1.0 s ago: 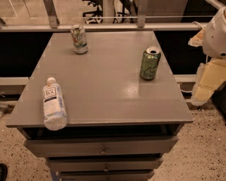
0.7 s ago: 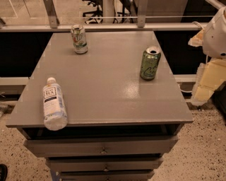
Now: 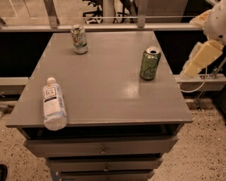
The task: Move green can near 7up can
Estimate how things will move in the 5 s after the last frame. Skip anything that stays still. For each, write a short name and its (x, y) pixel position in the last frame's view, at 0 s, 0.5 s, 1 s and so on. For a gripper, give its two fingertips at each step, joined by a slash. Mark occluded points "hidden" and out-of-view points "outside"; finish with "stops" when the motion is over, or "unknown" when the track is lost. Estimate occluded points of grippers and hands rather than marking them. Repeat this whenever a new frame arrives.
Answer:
green soda can: (150, 63) (150, 63) (150, 63) (150, 63) (150, 63) (147, 58) (143, 52) (140, 50) (137, 48) (124, 43) (113, 41)
robot gripper: (183, 76)/(191, 23) (170, 66)/(182, 19) (157, 65)/(172, 28) (151, 65)/(165, 36) (145, 65)/(158, 43) (140, 60)/(145, 48) (135, 53)/(141, 42) (132, 51)/(138, 40) (130, 49)/(135, 38) (117, 44)/(122, 33) (106, 42)/(111, 31)

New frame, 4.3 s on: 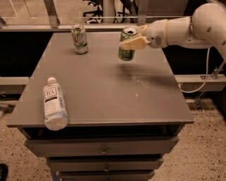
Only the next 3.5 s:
green soda can: (128, 44) (116, 41) (105, 39) (97, 38) (96, 39) (95, 40) stops
robot gripper: (121, 45)/(126, 34) (110, 43)/(114, 32) (99, 40)/(103, 30) (91, 39)/(95, 29) (89, 40)/(93, 30) (87, 41)/(92, 31) (85, 45)/(95, 27) (96, 45)/(109, 23)

